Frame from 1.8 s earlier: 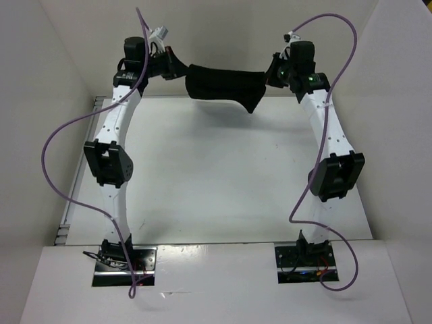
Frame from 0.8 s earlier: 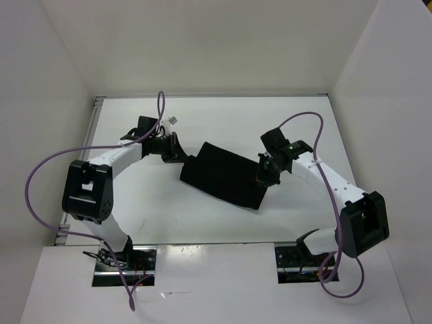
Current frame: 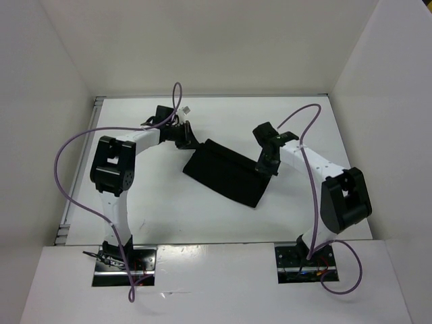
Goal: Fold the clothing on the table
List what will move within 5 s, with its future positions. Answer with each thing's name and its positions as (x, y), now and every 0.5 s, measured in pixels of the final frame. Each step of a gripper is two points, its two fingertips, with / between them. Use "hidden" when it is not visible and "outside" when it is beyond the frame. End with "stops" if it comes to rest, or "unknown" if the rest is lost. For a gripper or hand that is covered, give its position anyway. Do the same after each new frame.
black cloth: (228, 173) (229, 172) (231, 172) (232, 172) (229, 171) (225, 169) (224, 168) (224, 167) stops
robot's left gripper: (201, 147)/(201, 147) (204, 144)/(204, 144) (205, 140)/(208, 139) (209, 139)/(209, 139) (207, 171)/(207, 171) (203, 179)/(203, 179) (201, 166)/(201, 166) (201, 163)/(201, 163) stops
robot's right gripper: (263, 176)/(263, 176) (265, 174)/(265, 174) (267, 170)/(273, 173) (267, 165)/(270, 167) (256, 184)/(257, 184) (248, 164)/(258, 164) (237, 143)/(245, 141) (231, 150)/(235, 149) (230, 155)/(231, 155) (231, 153)/(231, 153) (231, 144)/(238, 143)

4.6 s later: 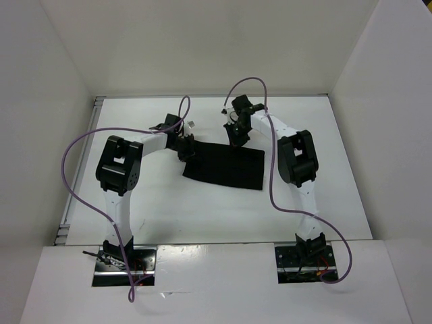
black cloth: (224, 165) (224, 164) (224, 164) (224, 164) (224, 164) (224, 163) (224, 163) (228, 163) (220, 162) (215, 162) (213, 162)
robot's left gripper: (201, 162)/(201, 162) (201, 162)/(201, 162) (200, 152)/(200, 152) (201, 151)/(201, 151) (201, 152)/(201, 152) (189, 151)/(190, 150) (177, 156)/(177, 155) (194, 162)/(195, 162) (198, 162)/(198, 162) stops
robot's right gripper: (231, 151)/(231, 151) (234, 139)/(245, 136) (259, 159)/(273, 162) (257, 171)/(263, 172) (260, 170)/(266, 173) (260, 172)/(260, 172) (260, 172)/(260, 172) (263, 169)/(263, 169) (234, 152)/(234, 152) (210, 156)/(210, 156) (198, 156)/(198, 156)

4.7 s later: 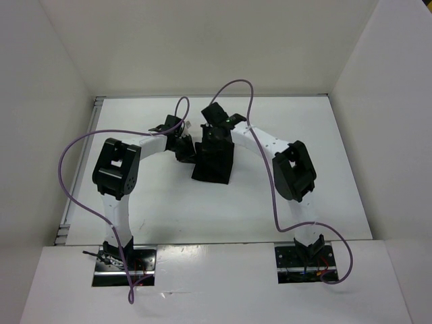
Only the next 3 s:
robot's left gripper: (198, 163)/(199, 163) (196, 163)/(196, 163) (181, 143)/(182, 143) (206, 132)/(206, 132) (202, 150)/(202, 150) (201, 149)/(201, 149) (183, 142)/(189, 140)
robot's right gripper: (203, 153)/(203, 153) (194, 159)/(202, 159) (211, 132)/(211, 132) (216, 152)/(216, 152) (212, 157)/(212, 157) (199, 186)/(199, 186) (235, 143)/(240, 144)

